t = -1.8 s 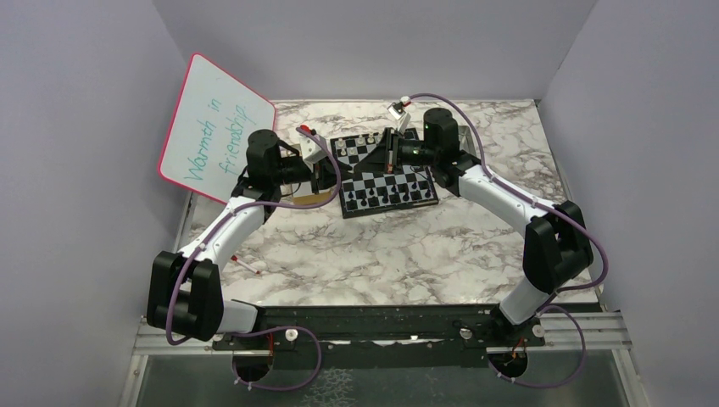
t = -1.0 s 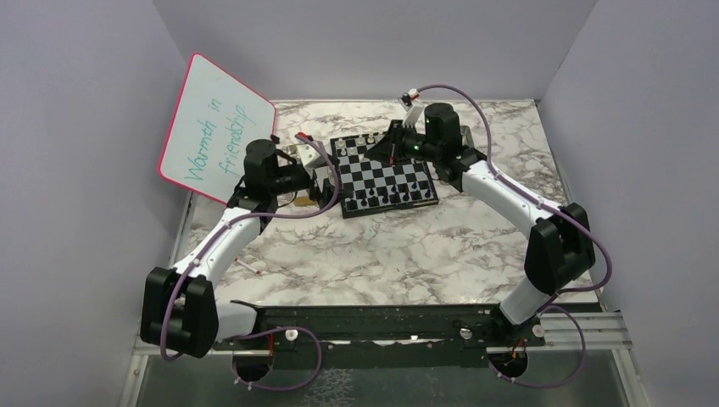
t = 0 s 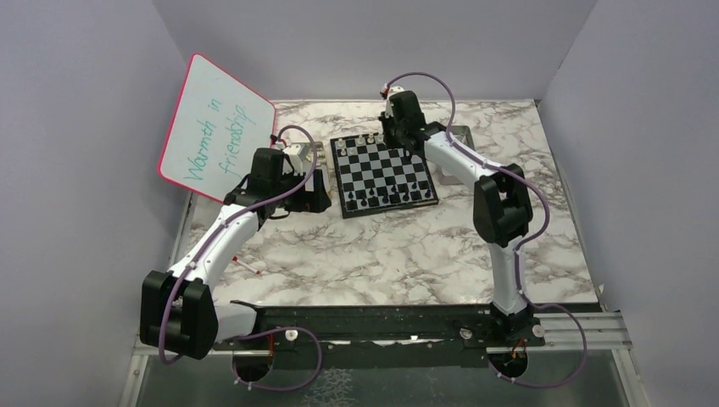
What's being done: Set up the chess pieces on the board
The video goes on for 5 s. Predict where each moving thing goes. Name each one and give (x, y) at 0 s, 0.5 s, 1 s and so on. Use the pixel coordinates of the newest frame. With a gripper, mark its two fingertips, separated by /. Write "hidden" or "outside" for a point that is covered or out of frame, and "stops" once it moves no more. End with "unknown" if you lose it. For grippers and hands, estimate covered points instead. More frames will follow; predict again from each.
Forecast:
robot's left gripper: (303, 200)/(331, 202) (303, 200)/(330, 203) (304, 201)/(331, 204) (304, 201)/(331, 204) (304, 201)/(331, 204) (303, 200)/(331, 203) (300, 181)/(326, 183) (299, 149)/(309, 150) (298, 154)/(305, 154) (300, 147)/(307, 147) (303, 147)/(310, 148)
robot's right gripper: (387, 139)/(388, 139) (389, 142)/(391, 141) (391, 141)/(392, 141) (391, 142)/(392, 142) (389, 143)/(393, 142) (386, 140)/(396, 138) (388, 137)/(405, 134) (395, 157)/(412, 154) stops

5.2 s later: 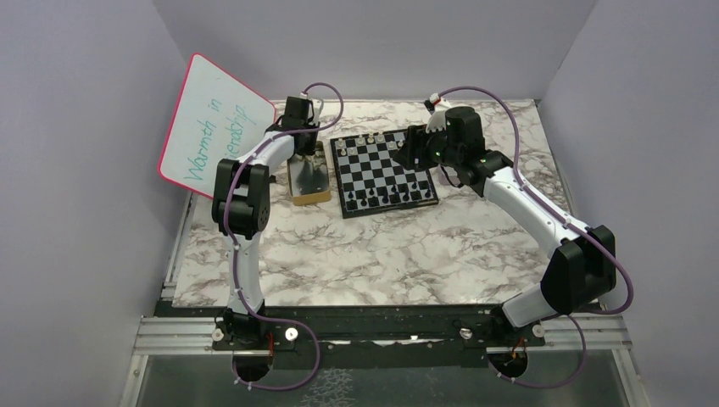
white chess piece: (313, 156) hidden hidden hidden hidden hidden hidden hidden (341, 181) (344, 182) (347, 175)
robot's left gripper: (303, 148)/(310, 149) (301, 153)/(308, 155) (301, 153)/(309, 156) (305, 154)/(310, 156) (306, 162)/(308, 163) (306, 163)/(306, 163) (301, 160)/(301, 160) (326, 169)/(326, 169) (340, 180)/(340, 180) stops
robot's right gripper: (395, 156)/(412, 153) (395, 156)/(412, 153) (395, 156)/(412, 153) (395, 156)/(412, 153) (395, 156)/(412, 153) (395, 156)/(412, 153) (393, 154)/(409, 152) (380, 155)/(392, 155) (351, 165)/(359, 164) (344, 175)/(351, 173) (346, 176)/(348, 175)

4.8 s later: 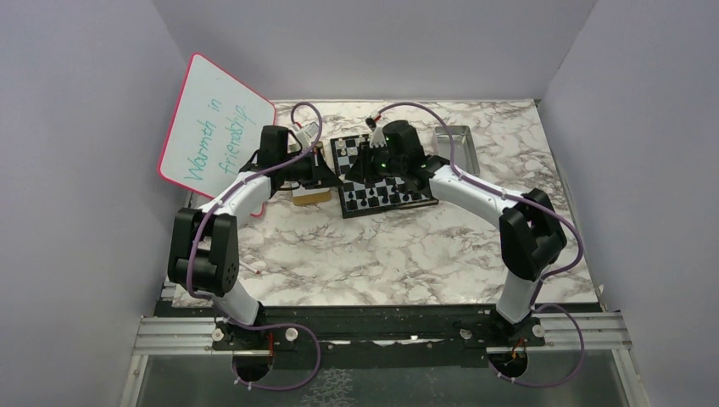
white chess piece: (344, 182) (351, 163) (355, 152) hidden hidden hidden (390, 136) stops
robot's left gripper: (342, 182)/(342, 182) (336, 182)/(349, 180) (325, 187)/(345, 187) (311, 198)/(337, 206) (311, 199)/(337, 208) (311, 200)/(338, 208) (312, 200)/(338, 209) (312, 200)/(338, 209) (312, 200)/(338, 209) (311, 200)/(338, 209) (301, 197)/(330, 203)
robot's right gripper: (346, 177)/(349, 176) (348, 164)/(350, 163) (373, 139)/(374, 138) (398, 128)/(400, 127) (397, 132)/(399, 132) (395, 135)/(396, 134) (392, 136)/(397, 134) (391, 134)/(394, 133) (388, 134)/(390, 133) (385, 135)/(391, 133) (384, 126)/(398, 121)

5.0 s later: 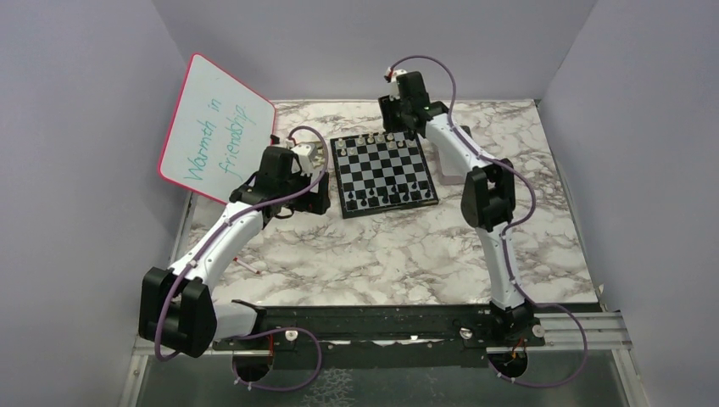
robot's left gripper: (301, 197)/(330, 203) (302, 155)/(319, 158) (303, 150)/(310, 151) (308, 156)/(312, 156) (312, 156)/(315, 155) (314, 162)/(317, 162) stops
robot's right gripper: (384, 126)/(398, 122) (393, 140)/(416, 136) (400, 156)/(421, 152) (399, 154)/(420, 150) (399, 155)/(420, 151) (398, 156)/(419, 151) (397, 157)/(418, 153) (395, 159)/(416, 155) (395, 159)/(416, 155) (395, 159)/(416, 155) (393, 160)/(410, 158)

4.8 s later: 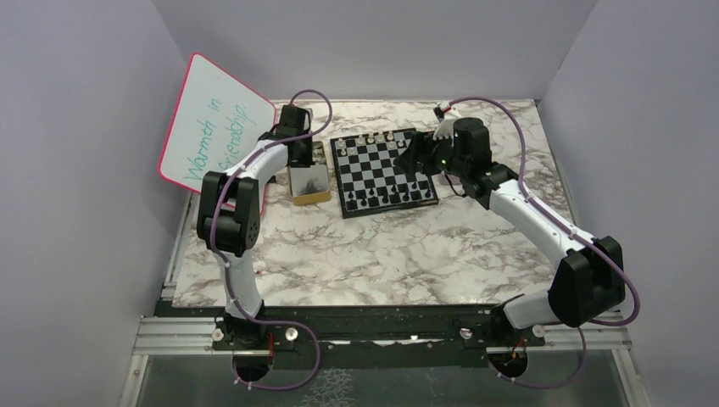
white chess pawn: hidden hidden (340, 179) (342, 181) (343, 182) (344, 178) (348, 160) hidden hidden hidden hidden
robot's left gripper: (308, 165)/(308, 165) (327, 168)/(327, 168) (341, 179)/(341, 179) (344, 181)/(344, 181) (344, 183)/(344, 183) (343, 182)/(345, 182) (332, 185)/(351, 183) (316, 188)/(340, 193) (313, 192)/(338, 198) stops
robot's right gripper: (395, 161)/(416, 157) (386, 160)/(398, 159) (354, 168)/(362, 166) (344, 174)/(351, 172) (343, 175)/(347, 175) (343, 176)/(344, 175) (358, 153)/(360, 153) (377, 150)/(378, 150) (378, 150)/(380, 149) stops

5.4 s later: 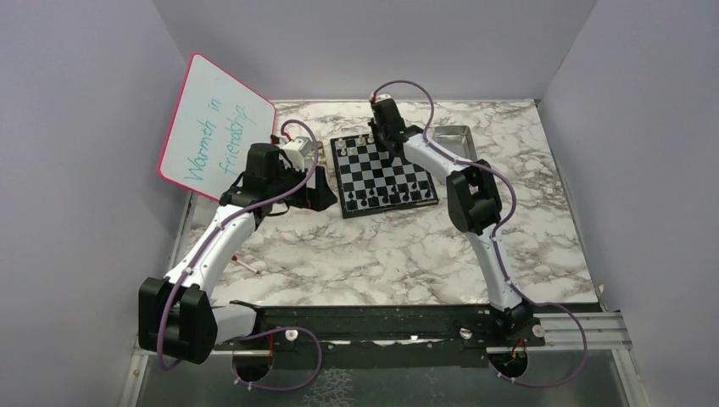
robot's left gripper: (312, 192)/(337, 199) (312, 192)/(337, 199) (312, 192)/(337, 199) (312, 192)/(337, 199) (312, 192)/(337, 199) (312, 192)/(337, 199) (292, 187)/(321, 190) (288, 162)/(312, 162) (306, 154)/(313, 155) stops
robot's right gripper: (380, 144)/(383, 143) (380, 143)/(383, 142) (380, 143)/(383, 143) (379, 143)/(382, 143) (378, 145)/(383, 143) (377, 142)/(383, 141) (380, 141)/(394, 137) (389, 146)/(420, 141) (396, 156)/(427, 152) stops

